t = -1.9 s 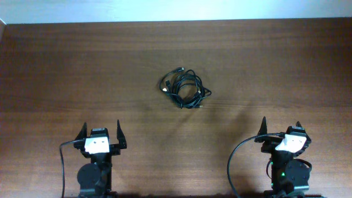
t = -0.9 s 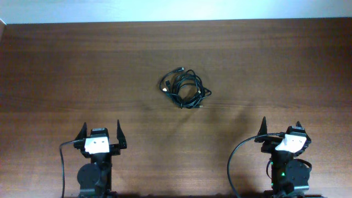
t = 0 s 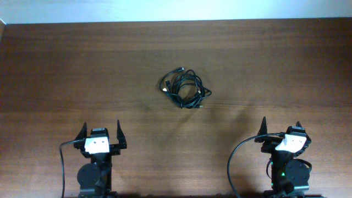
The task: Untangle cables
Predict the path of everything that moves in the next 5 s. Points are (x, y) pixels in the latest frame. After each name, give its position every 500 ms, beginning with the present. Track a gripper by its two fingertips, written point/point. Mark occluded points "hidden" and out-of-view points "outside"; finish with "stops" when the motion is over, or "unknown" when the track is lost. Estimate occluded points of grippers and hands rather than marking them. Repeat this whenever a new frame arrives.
short black cable: (188, 89) (188, 89) (188, 89) (188, 89) (188, 89) (188, 89) (188, 89) (188, 93) (188, 97) (191, 90) (198, 64)
black cable with silver plug: (184, 89) (184, 89) (184, 89) (184, 89) (184, 89) (184, 89) (184, 89) (183, 92) (183, 96) (187, 90) (195, 67)
black cable with gold plug: (186, 91) (186, 91) (186, 91) (186, 91) (186, 91) (186, 91) (186, 91) (186, 94) (185, 98) (189, 92) (197, 69)
robot's left gripper: (87, 123)/(117, 121) (87, 123)/(117, 121) (102, 123)/(130, 125) (122, 66)/(153, 73) (157, 65)/(182, 73) (160, 84)/(183, 88) (155, 94)/(178, 89) (168, 104)/(187, 96) (161, 107)/(179, 98) (173, 96)/(173, 95) (180, 60)/(181, 60)
robot's right gripper: (265, 118)/(296, 123) (265, 118)/(296, 123) (247, 121)/(276, 118) (233, 76)/(257, 68) (245, 72)/(275, 66) (246, 79)/(276, 72) (245, 81)/(274, 75) (249, 79)/(279, 77) (249, 79)/(279, 78) (249, 79)/(279, 78) (230, 83)/(252, 66)

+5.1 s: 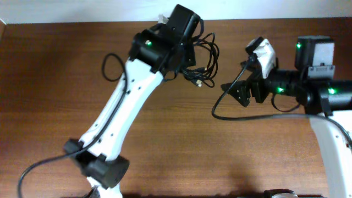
short black cable: (200, 58) (192, 55) (191, 56) (192, 59) (227, 121) (222, 120) (221, 120) (218, 122) (217, 122) (220, 69) (234, 85)
black cable with silver plug: (197, 62) (189, 59) (188, 63) (188, 68) (222, 125) (218, 126) (217, 127) (215, 131) (214, 130) (216, 81) (227, 99)
black cable with gold plug: (199, 64) (190, 62) (189, 64) (190, 69) (225, 120) (222, 120) (222, 120) (219, 123) (219, 123) (225, 80) (237, 96)
robot's left gripper: (180, 57)/(181, 56) (170, 48)/(174, 47) (173, 43)/(177, 43) (177, 42)/(182, 41) (92, 49)/(94, 48) (93, 52)/(98, 50) (93, 54)/(99, 51) (93, 57)/(99, 54) (93, 57)/(99, 54) (102, 55)/(109, 52) (184, 58)/(208, 55)
robot's right gripper: (223, 86)/(239, 65) (193, 100)/(201, 75) (186, 102)/(192, 83) (189, 89)/(189, 89) (245, 64)/(245, 64) (233, 80)/(246, 80) (214, 110)/(231, 96) (214, 117)/(214, 117) (210, 115)/(210, 115) (225, 65)/(226, 65) (241, 75)/(241, 75)

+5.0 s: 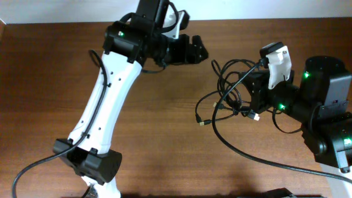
short black cable: (234, 85) (237, 90) (212, 86) (171, 78) (108, 100) (81, 97) (79, 95) (85, 96) (125, 61) (267, 80) (255, 107)
black cable with silver plug: (227, 99) (230, 102) (239, 94) (253, 82) (291, 86) (263, 98) (206, 122) (182, 134) (181, 128) stops
black cable with gold plug: (237, 96) (239, 99) (247, 93) (259, 83) (295, 87) (259, 89) (206, 113) (190, 124) (193, 124) stops
robot's left gripper: (184, 58)/(208, 55) (213, 69)/(239, 66) (219, 78)/(236, 70) (138, 66)/(138, 66) (74, 74)/(74, 74) (46, 76)/(46, 76) (50, 75)/(50, 75) (61, 74)/(61, 74) (114, 22)/(114, 22) (273, 37)/(273, 37) (219, 46)/(248, 44)
robot's right gripper: (241, 75)/(241, 75) (245, 78)/(245, 78) (246, 78)/(246, 78) (299, 68)/(299, 68) (339, 64)/(339, 64) (292, 58)/(292, 58) (176, 105)/(177, 105) (166, 103)/(173, 98) (214, 85)/(250, 69) (239, 104)/(278, 88) (256, 104)/(300, 92)

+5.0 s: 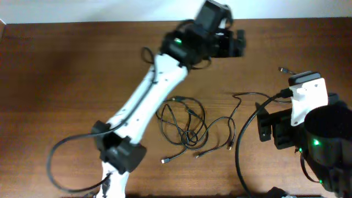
short black cable: (255, 107) (255, 107) (255, 107) (255, 107) (255, 107) (255, 107) (255, 107) (255, 108) (269, 36) (335, 36) (344, 33)
robot's left gripper: (219, 46)/(248, 44) (118, 39)/(155, 29) (105, 38)/(142, 26) (92, 41)/(129, 28) (87, 43)/(125, 30) (88, 31)/(125, 15) (85, 28)/(122, 11) (85, 28)/(122, 12) (84, 31)/(122, 14) (84, 26)/(121, 8) (70, 22)/(109, 1)
robot's right gripper: (256, 104)/(300, 92) (246, 60)/(275, 75) (234, 57)/(248, 82) (251, 65)/(253, 94) (238, 0)/(273, 2) (293, 43)/(328, 51) (249, 65)/(259, 90) (231, 94)/(236, 111) (278, 13)/(278, 13) outside outside

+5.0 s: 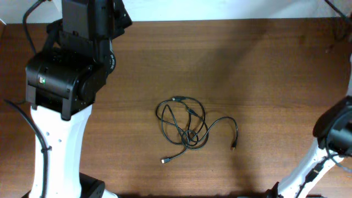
short black cable: (344, 33) (342, 44) (339, 55) (338, 61) (338, 61) (338, 61) (338, 61) (338, 61) (338, 61) (338, 60) (334, 57)
robot's left gripper: (70, 22)/(109, 1) (70, 25)/(109, 4) (70, 25)/(109, 4) (70, 28)/(109, 8) (71, 34)/(110, 16) (72, 37)/(111, 20) (72, 38)/(111, 20) (73, 38)/(112, 20) (73, 38)/(112, 21) (73, 40)/(112, 24) (73, 41)/(112, 24)
robot's right gripper: outside (336, 40)/(336, 40) (341, 35)/outside (330, 40)/outside (320, 78)/(330, 101) (323, 80)/(325, 102) (318, 94)/(318, 104) (304, 71)/(304, 71) (315, 76)/(315, 76) (318, 102)/(318, 102) (302, 66)/(302, 66)

